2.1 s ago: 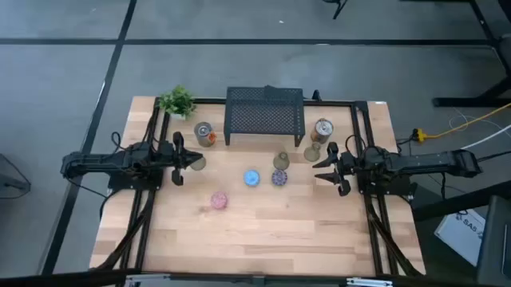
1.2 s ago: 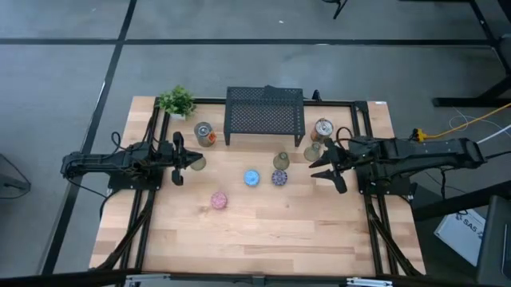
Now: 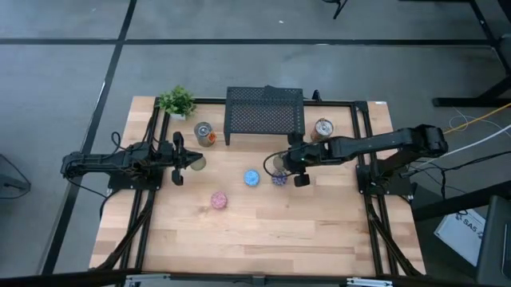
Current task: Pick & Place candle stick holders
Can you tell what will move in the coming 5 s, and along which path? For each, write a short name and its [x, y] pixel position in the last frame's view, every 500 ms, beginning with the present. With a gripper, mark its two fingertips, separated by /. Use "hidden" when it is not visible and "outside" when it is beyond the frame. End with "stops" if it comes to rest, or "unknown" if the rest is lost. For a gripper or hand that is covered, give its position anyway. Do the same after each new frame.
green glass candlestick holder: [281, 160] [281, 160] [281, 159] [283, 158] [283, 159] [286, 165] [290, 167] [293, 166] [291, 153] [291, 137] [292, 119]
robot's right gripper: [284, 165]/[283, 159] [285, 160]/[285, 154] [284, 159]/[283, 153] [285, 159]/[285, 156] [286, 158]/[286, 156] [292, 161]/[292, 159] [297, 166]/[298, 164] [299, 166]/[299, 164] [299, 155]/[299, 153] [302, 120]/[302, 118] [305, 91]/[306, 89]

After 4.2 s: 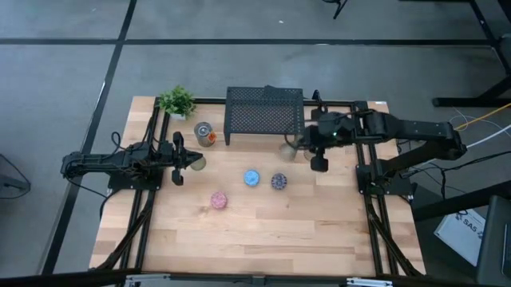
green glass candlestick holder: [290, 148] [291, 130] [292, 111] [294, 92] stops
robot's right gripper: [298, 143]/[298, 141] [304, 107]/[304, 105] [307, 87]/[307, 85] [298, 87]/[299, 85] [297, 92]/[298, 90] [296, 93]/[296, 91] [294, 93]/[295, 88] [294, 94]/[295, 85] [305, 122]/[306, 115] [317, 149]/[318, 143] [316, 161]/[318, 155]

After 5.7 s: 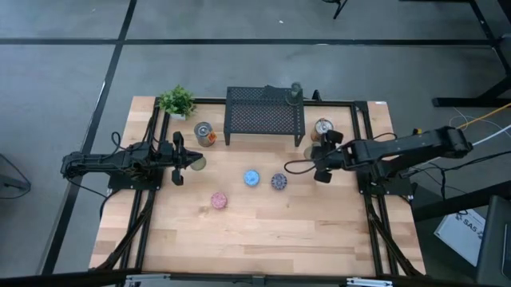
green glass candlestick holder: [313, 152] [313, 152] [313, 152] [313, 152] [315, 149] [318, 141] [321, 132] [321, 123] [310, 114] [302, 106] [296, 100]
robot's right gripper: [315, 157]/[317, 149] [314, 152]/[317, 144] [315, 153]/[317, 147] [316, 151]/[316, 149] [319, 151]/[320, 150] [327, 144]/[327, 143] [332, 134]/[333, 132] [328, 126]/[329, 124] [315, 114]/[315, 112] [308, 105]/[309, 103] [303, 98]/[303, 96]

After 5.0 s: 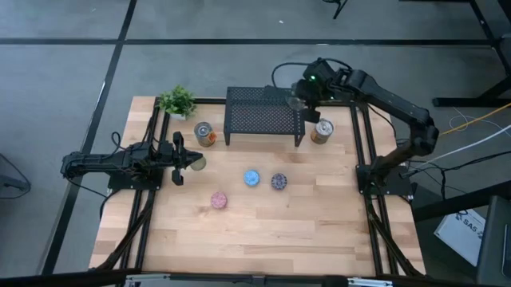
robot's right gripper: [303, 98]/[303, 96] [298, 108]/[299, 106] [298, 105]/[298, 103] [299, 105]/[299, 102] [297, 107]/[297, 102] [290, 103]/[291, 96] [278, 124]/[278, 117] [276, 143]/[275, 136] [259, 152]/[259, 145] [249, 154]/[249, 146] [249, 153]/[248, 146]

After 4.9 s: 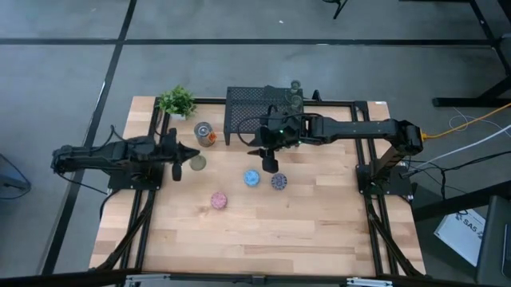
green glass candlestick holder: [197, 161] [197, 161] [197, 161] [201, 163] [212, 169] [226, 173] [232, 175] stops
robot's left gripper: [200, 152]/[200, 152] [192, 155]/[192, 155] [194, 155]/[194, 155] [195, 159]/[195, 159] [212, 167]/[212, 167] [229, 167]/[229, 167] [235, 168]/[235, 168] [223, 167]/[223, 167] [217, 167]/[217, 167] [219, 173]/[219, 173] [225, 175]/[225, 175]
robot's right gripper: [249, 153]/[249, 146] [249, 153]/[248, 145] [251, 154]/[251, 147] [263, 162]/[261, 155] [266, 170]/[265, 163] [266, 173]/[265, 166] [259, 171]/[257, 164] [249, 168]/[248, 160] [241, 171]/[240, 164] stops

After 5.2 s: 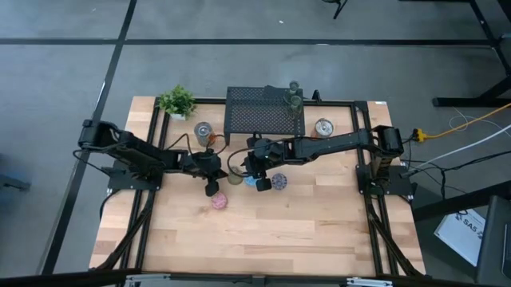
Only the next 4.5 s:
green glass candlestick holder: [235, 175] [247, 174] [247, 174] [248, 173] [251, 172] [252, 174] [252, 174] [258, 171] [275, 155] [286, 132]
blue round tin: [252, 178] [262, 180] [262, 181] [263, 181] [264, 183] stops
robot's left gripper: [229, 176]/[229, 176] [242, 175]/[242, 175] [234, 168]/[234, 168] [218, 162]/[218, 162] stops
robot's right gripper: [243, 173]/[242, 166] [247, 174]/[246, 168] [248, 175]/[247, 168] [249, 175]/[248, 169] [254, 171]/[253, 168] [255, 171]/[254, 170] [253, 168]/[252, 167] [260, 166]/[260, 164] [278, 150]/[278, 148] [293, 121]/[293, 120]

